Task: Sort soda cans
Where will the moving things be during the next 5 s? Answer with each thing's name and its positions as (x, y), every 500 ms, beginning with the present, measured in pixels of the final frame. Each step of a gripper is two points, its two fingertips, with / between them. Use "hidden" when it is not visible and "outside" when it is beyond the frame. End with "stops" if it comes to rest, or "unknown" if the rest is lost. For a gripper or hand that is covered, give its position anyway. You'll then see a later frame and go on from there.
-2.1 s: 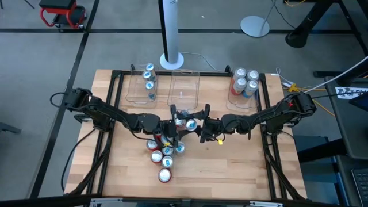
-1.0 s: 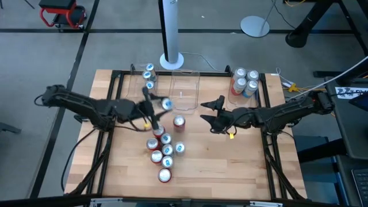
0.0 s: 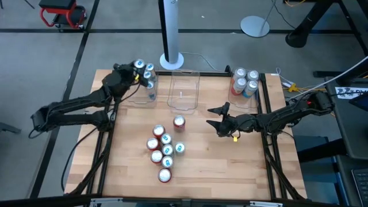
slim silver and blue can: (140, 68) (139, 64) (138, 65) (138, 68) (139, 69) (140, 70) (140, 71) (136, 73) stops
robot's left gripper: (137, 61)/(145, 65) (134, 55)/(142, 57) (132, 56)/(141, 58) (133, 61)/(141, 62) (136, 64)/(143, 65) (136, 64)/(144, 65) (137, 64)/(144, 66) (131, 64)/(139, 66) (132, 66)/(140, 68) (133, 69)/(140, 72) (133, 69)/(141, 72)

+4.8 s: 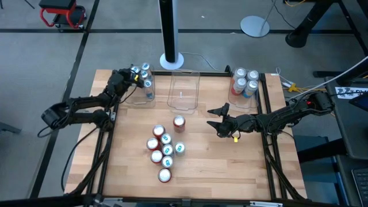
slim silver and blue can: (137, 75) (138, 75) (137, 76) (137, 79) (136, 81) (135, 83) (135, 85) (132, 86) stops
robot's left gripper: (133, 68)/(140, 71) (134, 70)/(141, 73) (133, 70)/(140, 73) (133, 70)/(140, 74) (133, 75)/(140, 78) (132, 77)/(139, 81) (131, 78)/(139, 82) (130, 76)/(139, 80) (127, 69)/(137, 74) (137, 87)/(140, 90) (155, 112)/(154, 114)

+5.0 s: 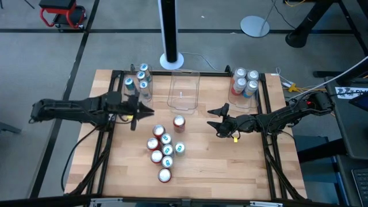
slim silver and blue can: (166, 140) (166, 140) (166, 140) (166, 140) (167, 140) (167, 141) (167, 140) (162, 125) (150, 104) (140, 95) (140, 96)
robot's left gripper: (155, 112)/(154, 114) (167, 118)/(164, 131) (171, 123)/(166, 138) (171, 128)/(165, 142) (170, 130)/(164, 143) (171, 132)/(165, 145) (170, 132)/(166, 141) (162, 119)/(161, 128) (148, 98)/(150, 108) (130, 87)/(135, 94) (135, 89)/(141, 96)

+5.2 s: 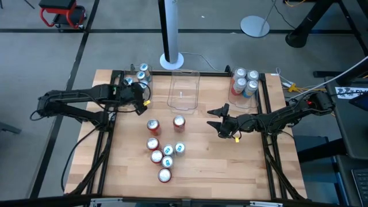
robot's left gripper: (139, 92)/(144, 99) (142, 93)/(147, 100) (143, 93)/(148, 100) (143, 91)/(148, 99) (143, 80)/(149, 89) (163, 99)/(163, 111) (174, 128)/(172, 140) (175, 136)/(172, 147) (181, 140)/(178, 151) (184, 143)/(181, 154) (184, 144)/(182, 153)
robot's right gripper: (207, 122)/(207, 112) (207, 122)/(207, 113) (206, 122)/(207, 113) (207, 122)/(207, 113) (206, 122)/(207, 113) (206, 122)/(207, 112) (205, 123)/(206, 114) (202, 121)/(203, 113) (201, 118)/(204, 108) (200, 116)/(201, 107) (201, 120)/(199, 111)

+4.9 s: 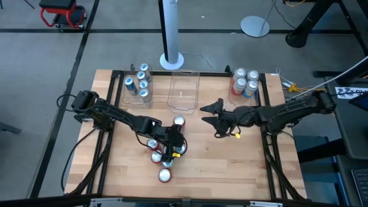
slim silver and blue can: (131, 87) (131, 87) (131, 87) (131, 87) (131, 86) (131, 86) (131, 84) (131, 81) (131, 79) stops
slim silver and blue can: (180, 148) (178, 144) (158, 115) (146, 101) (141, 95) (137, 91) (135, 90) (134, 89) (133, 87) stops
robot's left gripper: (184, 144)/(182, 154) (182, 140)/(180, 149) (168, 113)/(169, 123) (133, 85)/(139, 92) (128, 83)/(135, 89) (131, 87)/(138, 92) (133, 87)/(139, 92) (132, 88)/(139, 93) (130, 84)/(137, 88) (130, 81)/(137, 85) (129, 79)/(138, 84)
robot's right gripper: (201, 118)/(200, 109) (203, 124)/(200, 116) (206, 126)/(203, 117) stops

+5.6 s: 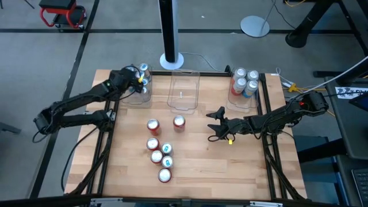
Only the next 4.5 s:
slim silver and blue can: (167, 149) (167, 149) (167, 149) (167, 149) (167, 149) (167, 149) (166, 149) (166, 145) (150, 120) (136, 101)
robot's left gripper: (128, 74)/(137, 78) (144, 77)/(150, 85) (162, 119)/(160, 131) (169, 139)/(164, 151) (171, 143)/(167, 154) (170, 142)/(166, 153) (171, 142)/(167, 153) (171, 141)/(168, 150) (158, 112)/(158, 123) (128, 89)/(134, 97)
robot's right gripper: (207, 125)/(206, 115) (207, 125)/(206, 115) (203, 134)/(201, 125) (197, 141)/(195, 132) (198, 146)/(195, 138) (198, 145)/(195, 137) (198, 145)/(195, 136) (197, 140)/(195, 132) (197, 135)/(196, 127) (199, 126)/(199, 118)

